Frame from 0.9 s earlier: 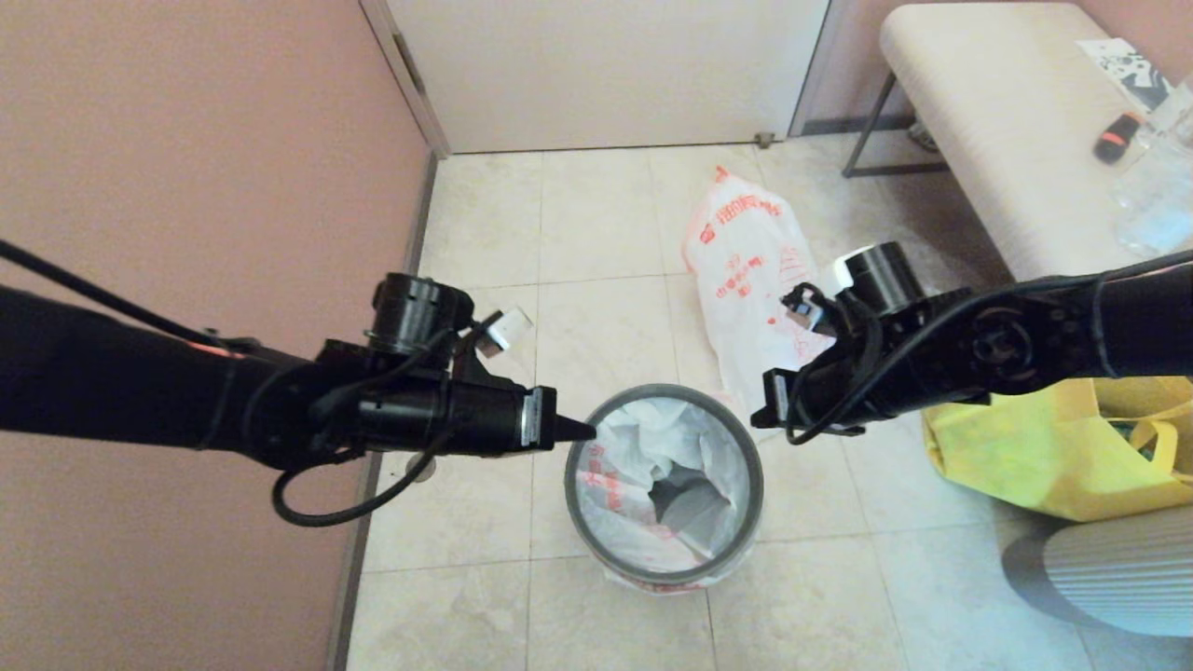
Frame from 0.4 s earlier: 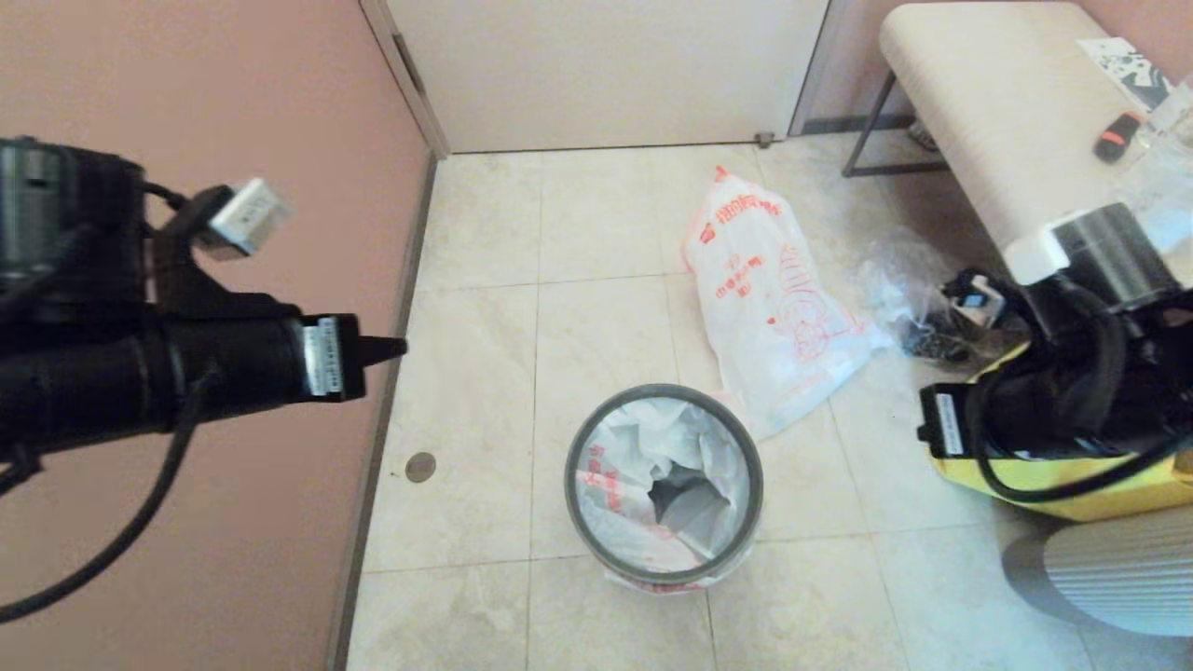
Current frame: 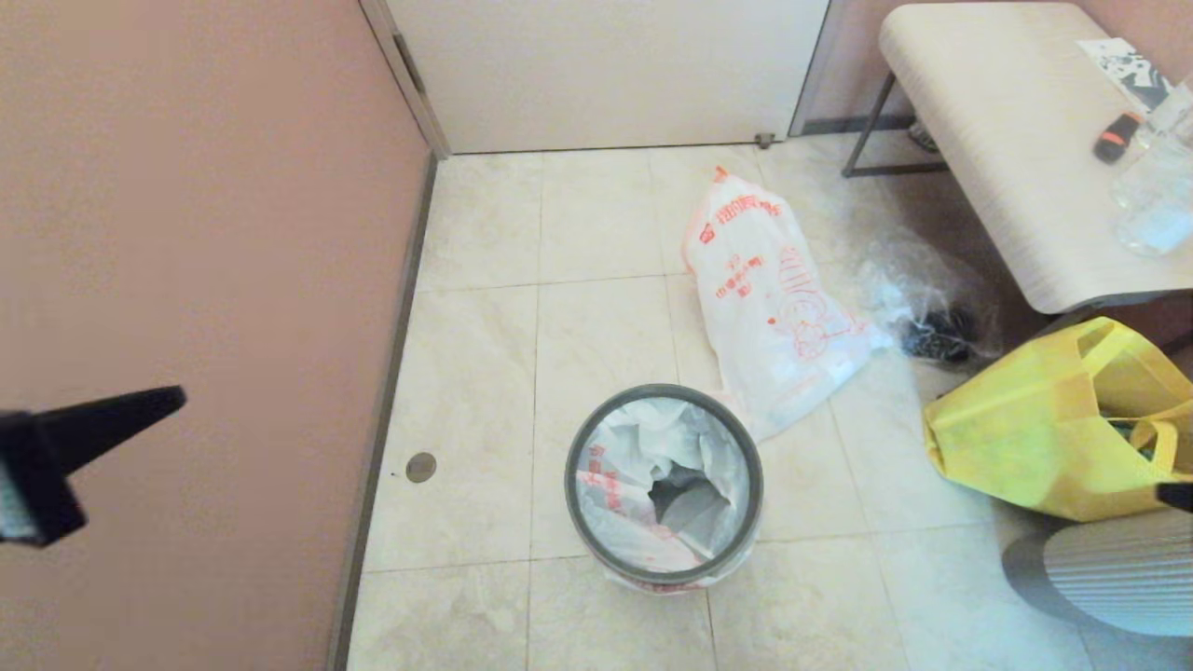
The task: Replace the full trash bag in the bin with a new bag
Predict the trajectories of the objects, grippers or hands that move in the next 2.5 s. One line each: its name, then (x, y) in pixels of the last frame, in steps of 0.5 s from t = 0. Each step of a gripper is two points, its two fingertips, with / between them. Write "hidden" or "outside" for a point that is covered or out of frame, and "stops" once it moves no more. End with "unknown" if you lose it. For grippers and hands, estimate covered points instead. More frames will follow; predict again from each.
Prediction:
robot's left gripper: (171, 397)/(173, 397) outside outside outside stops
robot's right gripper: (1166, 485)/(1169, 485) outside outside outside stops

